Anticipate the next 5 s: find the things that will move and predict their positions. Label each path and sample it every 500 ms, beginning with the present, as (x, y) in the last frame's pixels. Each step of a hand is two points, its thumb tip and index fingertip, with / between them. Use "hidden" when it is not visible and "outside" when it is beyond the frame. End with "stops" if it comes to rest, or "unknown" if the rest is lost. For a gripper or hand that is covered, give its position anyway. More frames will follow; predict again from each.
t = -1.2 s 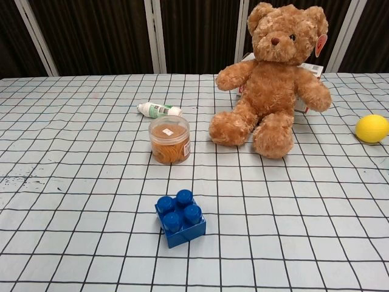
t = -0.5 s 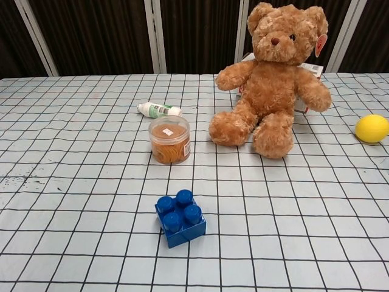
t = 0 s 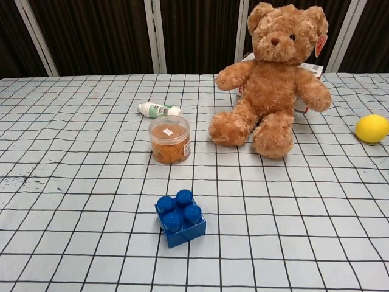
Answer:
black robot hand: outside (385, 100)/(388, 87) (353, 105)/(367, 87) (328, 110)/(344, 86) (313, 109)/(329, 80) (311, 105)/(326, 82) (309, 104)/(323, 86) (309, 103)/(323, 87) (314, 101)/(326, 88) (324, 98)/(332, 90) (326, 97)/(333, 89)

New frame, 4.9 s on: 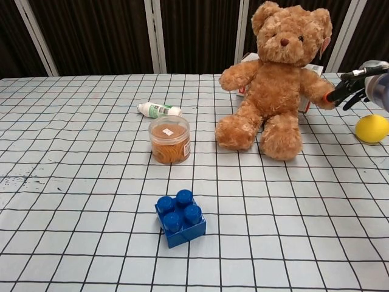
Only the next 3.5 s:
black robot hand: (326, 98)/(334, 90) (325, 92)/(332, 85) (325, 96)/(333, 88) (324, 92)/(332, 84) (324, 90)/(332, 81) (323, 91)/(330, 82) (330, 97)/(342, 82) outside

